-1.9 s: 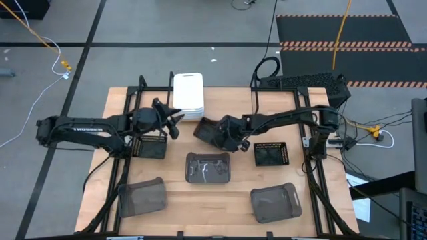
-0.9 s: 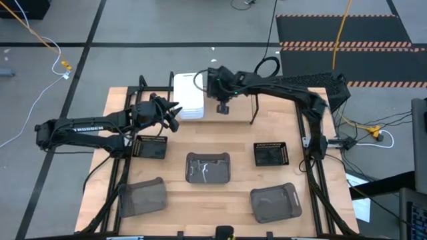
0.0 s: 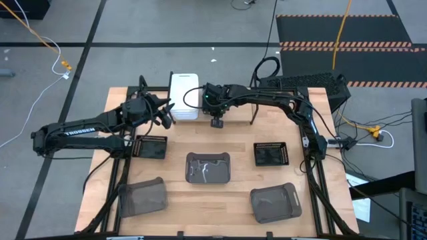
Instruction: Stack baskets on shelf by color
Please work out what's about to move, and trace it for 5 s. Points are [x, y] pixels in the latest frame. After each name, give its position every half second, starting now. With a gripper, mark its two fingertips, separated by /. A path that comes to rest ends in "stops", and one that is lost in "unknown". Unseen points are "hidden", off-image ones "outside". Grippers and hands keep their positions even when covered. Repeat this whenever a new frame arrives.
black plastic basket: [149, 147] [149, 147] [149, 147] [149, 147] [148, 147] [149, 147] [149, 147] [149, 147] [154, 149] [159, 151] [161, 153]
translucent grey basket: [207, 168] [207, 168] [207, 168] [207, 168] [207, 168] [207, 168] [205, 169] [195, 173] [195, 176] [199, 183] [204, 190]
robot's left gripper: [171, 99]/[175, 103] [173, 104]/[176, 109] [170, 137]/[172, 141] [170, 141]/[173, 144] [172, 146]/[175, 149] [163, 140]/[165, 145] [148, 136]/[152, 139] [144, 134]/[148, 136] [146, 135]/[148, 137] stops
robot's right gripper: [211, 114]/[211, 114] [208, 115]/[208, 111] [213, 122]/[214, 115] [229, 135]/[229, 128] [230, 133]/[231, 126] [204, 149]/[204, 142] [173, 151]/[171, 145] [165, 152]/[162, 147] [176, 159]/[172, 154] [182, 165]/[178, 160] [182, 150]/[178, 146]

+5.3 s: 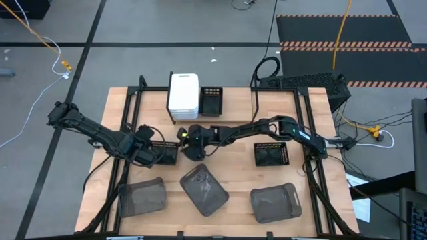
black plastic basket: [161, 153] [161, 151] [172, 132] [191, 102] [204, 92] [215, 95] [214, 96] [213, 98] stops
robot's left gripper: [147, 135]/[149, 137] [148, 134]/[150, 136] [146, 134]/[148, 136] [144, 134]/[146, 136] [145, 135]/[147, 136] [146, 133]/[148, 134] [147, 133]/[149, 134] [147, 133]/[149, 135] [161, 132]/[163, 134] [185, 139]/[186, 141] [185, 131]/[186, 134]
robot's right gripper: [179, 151]/[175, 147] [177, 155]/[173, 151] [180, 157]/[180, 157] [195, 134]/[195, 133] [212, 100]/[212, 100] [214, 104]/[214, 104] [214, 109]/[214, 108] [215, 113]/[216, 106] [262, 142]/[263, 136] [286, 153]/[284, 147] [291, 146]/[287, 144]

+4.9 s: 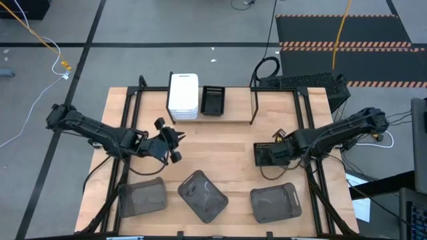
black plastic basket: [271, 154] [271, 154] [260, 155] [237, 145] [213, 92] [215, 91] [217, 90] [215, 93] [214, 97] stops
robot's left gripper: [185, 133]/[186, 135] [185, 132]/[186, 134] [186, 135]/[187, 138] [187, 137]/[189, 139] [186, 132]/[187, 134] [181, 132]/[182, 134] [181, 131]/[182, 133] [181, 130]/[182, 132] [177, 130]/[178, 132] [183, 127]/[184, 129] [188, 122]/[189, 124]
robot's right gripper: [290, 150]/[286, 146] [286, 147]/[281, 145] [286, 152]/[281, 150] [245, 164]/[245, 164] [213, 105]/[213, 105] [214, 107]/[214, 106] [217, 105]/[217, 105] [212, 104]/[215, 97] [217, 134]/[217, 127] [226, 183]/[222, 175] [221, 212]/[216, 204]

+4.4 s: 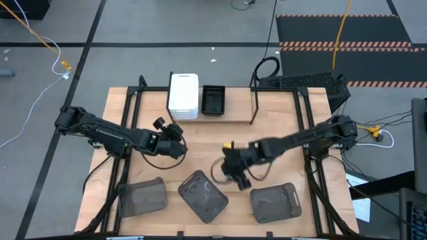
translucent grey basket: [203, 197] [207, 195] [211, 193] [222, 157] [232, 99] [235, 93] [235, 98] stops
robot's left gripper: [181, 128]/[182, 130] [186, 119]/[188, 121] [187, 135]/[190, 138] [186, 140]/[189, 143] [186, 134]/[189, 137] [185, 134]/[188, 138] [185, 135]/[188, 139] [186, 139]/[188, 143] [175, 186]/[176, 190] [161, 186]/[164, 189] [163, 178]/[166, 181]
robot's right gripper: [224, 176]/[221, 168] [223, 211]/[218, 203] [226, 215]/[222, 209] [237, 187]/[236, 187] [240, 116]/[240, 116] [242, 111]/[242, 111] [240, 115]/[240, 115] [240, 115]/[240, 112] [233, 124]/[232, 117] [238, 146]/[236, 138] [239, 142]/[238, 134]

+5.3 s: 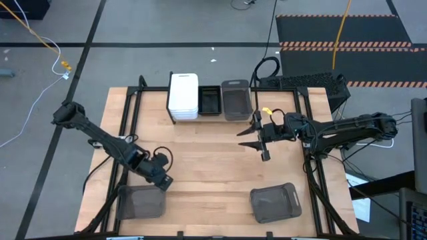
translucent grey basket: [141, 201] [143, 197] [146, 193] [145, 195] [145, 195] [150, 192] [166, 189] [185, 186] [204, 183] [214, 179] [225, 174]
robot's left gripper: [163, 182]/[166, 184] [160, 187]/[164, 189] [176, 185]/[179, 187] [175, 173]/[178, 176] [142, 166]/[145, 170] [144, 168]/[145, 170] [174, 163]/[174, 163] [190, 158]/[191, 159] [189, 143]/[192, 148] [186, 139]/[190, 143] [186, 139]/[190, 143]
robot's right gripper: [239, 143]/[238, 135] [239, 142]/[238, 135] [239, 142]/[238, 134] [239, 142]/[238, 135] [239, 142]/[238, 135] [239, 143]/[238, 135] [225, 162]/[222, 156] [214, 186]/[210, 179] [219, 195]/[215, 188] [223, 199]/[219, 194] [230, 202]/[230, 201]

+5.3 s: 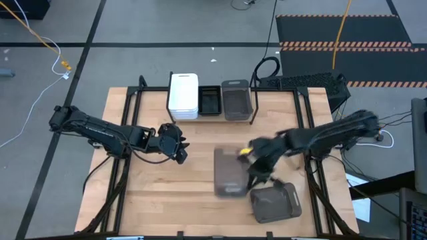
translucent grey basket: [232, 171] [242, 98] [242, 86] [241, 89] [238, 96] stops
translucent grey basket: [276, 203] [276, 203] [276, 203] [276, 203] [276, 203] [276, 203] [276, 203] [276, 203] [273, 206] [270, 210] [268, 213]
robot's left gripper: [186, 139]/[190, 144] [188, 135]/[192, 140] [189, 136]/[192, 141] [188, 131]/[192, 135] [186, 132]/[190, 136] [185, 134]/[189, 139] [195, 142]/[197, 148] [200, 154]/[202, 159] stops
robot's right gripper: [247, 191]/[247, 191] [251, 127]/[251, 127] [251, 108]/[251, 108] [251, 107]/[251, 107] [252, 107]/[250, 105] [243, 98]/[244, 94] [251, 158]/[249, 153] [288, 188]/[285, 184] [298, 190]/[295, 186] [292, 192]/[288, 189] [279, 177]/[275, 176]

